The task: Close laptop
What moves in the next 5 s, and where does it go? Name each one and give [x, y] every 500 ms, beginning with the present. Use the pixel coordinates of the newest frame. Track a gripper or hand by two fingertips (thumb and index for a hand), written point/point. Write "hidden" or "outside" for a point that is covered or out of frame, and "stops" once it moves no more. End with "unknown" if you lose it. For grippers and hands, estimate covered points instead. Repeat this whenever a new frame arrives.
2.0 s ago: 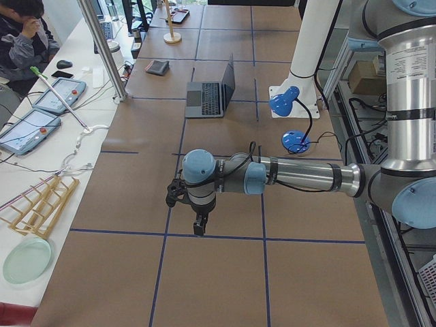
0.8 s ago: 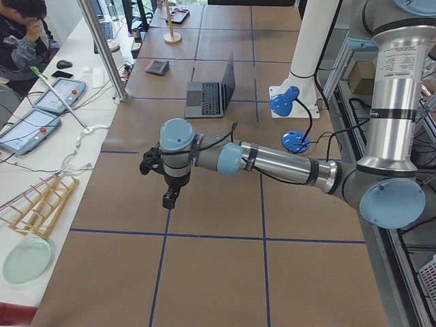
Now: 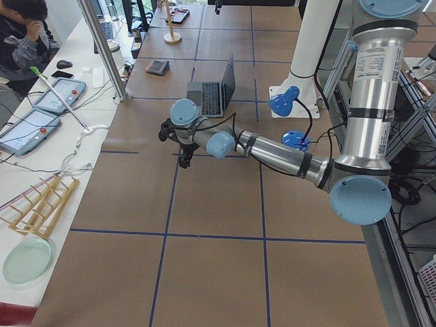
robot's left gripper: [188, 165]/[197, 147] [206, 143]/[212, 125] [222, 127]/[225, 114] [237, 108]/[238, 107] [246, 98]/[246, 98] [245, 91]/[245, 91] [244, 88]/[244, 88] [243, 88]/[243, 88] [239, 89]/[239, 89] [234, 89]/[234, 89] [230, 88]/[230, 88]
robot's right gripper: [218, 14]/[217, 12] [222, 26]/[221, 25] [229, 40]/[228, 39] [239, 44]/[239, 44] [247, 50]/[247, 50] [247, 51]/[247, 51] [242, 53]/[242, 53] [239, 56]/[239, 56] [236, 59]/[236, 59] [233, 58]/[233, 58] [227, 56]/[227, 56]

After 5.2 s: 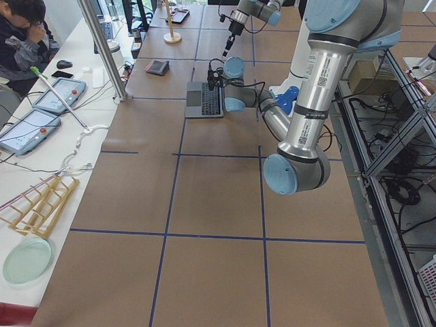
person's hand: [36, 26]/[41, 24] [36, 27]/[41, 25] [36, 28]/[42, 26] [36, 28]/[42, 26] [31, 26]/[39, 23] [26, 25]/[35, 20] [23, 24]/[32, 20] [22, 25]/[30, 21] [23, 26]/[31, 24] [26, 27]/[34, 23] [29, 27]/[37, 23]
robot's left gripper: [227, 89]/[227, 89] [222, 87]/[222, 86] [215, 89]/[215, 89] [206, 95]/[206, 94] [200, 99]/[200, 99] [194, 106]/[194, 106] [192, 113]/[192, 113] [193, 112]/[193, 111] [194, 122]/[194, 111] [183, 142]/[189, 129] [176, 186]/[184, 168]
robot's right gripper: [225, 56]/[225, 56] [219, 57]/[219, 57] [212, 60]/[212, 60] [206, 62]/[206, 62] [200, 67]/[200, 67] [194, 75]/[194, 75] [193, 78]/[193, 78] [193, 75]/[193, 75] [192, 62]/[194, 57] [197, 36]/[196, 29] [209, 10]/[207, 4]

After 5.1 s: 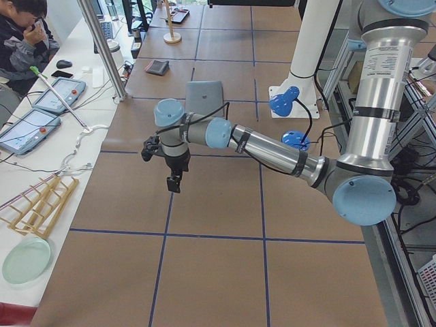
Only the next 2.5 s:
person's hand: [30, 27]/[37, 22] [32, 30]/[39, 27] [34, 33]/[40, 31] outside outside outside
robot's left gripper: [179, 193]/[186, 174] [201, 219]/[204, 196] [204, 224]/[206, 201] stops

